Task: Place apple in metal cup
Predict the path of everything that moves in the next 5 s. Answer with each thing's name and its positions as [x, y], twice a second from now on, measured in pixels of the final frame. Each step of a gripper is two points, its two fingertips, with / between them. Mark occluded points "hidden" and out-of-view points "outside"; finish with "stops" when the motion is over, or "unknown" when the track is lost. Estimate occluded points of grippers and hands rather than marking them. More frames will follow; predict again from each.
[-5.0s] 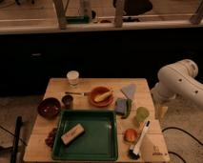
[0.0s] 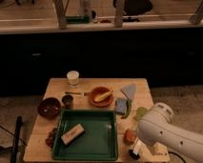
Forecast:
red apple: [130, 136] [130, 136] [130, 136] [130, 136] [130, 137] [129, 138] [130, 136] [130, 133] [130, 130] [130, 126] [130, 123]
robot's right gripper: [151, 152]/[130, 133] [151, 154]/[130, 135] [151, 154]/[129, 137] [150, 153]/[128, 137] [145, 150]/[125, 133] [142, 148]/[123, 132] [141, 145]/[123, 129] [136, 140]/[127, 131] [131, 135]/[130, 134] [131, 131]/[130, 130] [128, 124]/[127, 123]

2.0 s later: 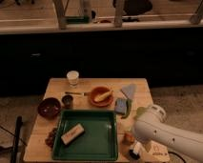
red apple: [130, 137] [129, 138] [130, 136] [130, 133] [130, 130] [130, 126] [130, 123] [127, 121] [123, 118] [120, 116] [117, 113]
robot's right gripper: [145, 150]/[125, 133] [142, 148]/[123, 132] [141, 145]/[123, 129] [136, 140]/[127, 131] [131, 135]/[130, 134] [131, 131]/[130, 130] [128, 124]/[127, 123] [126, 120]/[125, 119] [121, 117]/[120, 116] [118, 114]/[117, 113] [117, 111]/[114, 109]

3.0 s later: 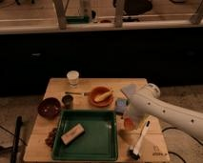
red apple: [130, 123] [127, 121] [123, 118] [120, 116] [117, 113] [114, 111] [111, 108] [107, 105] [104, 103] [101, 100] [98, 98]
robot's right gripper: [128, 124]/[127, 123] [126, 120]/[125, 119] [121, 117]/[120, 116] [118, 114]/[117, 113] [117, 111]/[114, 109] [114, 108]/[112, 107] [111, 104]/[109, 103] [112, 102]/[107, 100] [106, 100]/[104, 99] [101, 98]/[99, 98] [97, 98]/[95, 97]

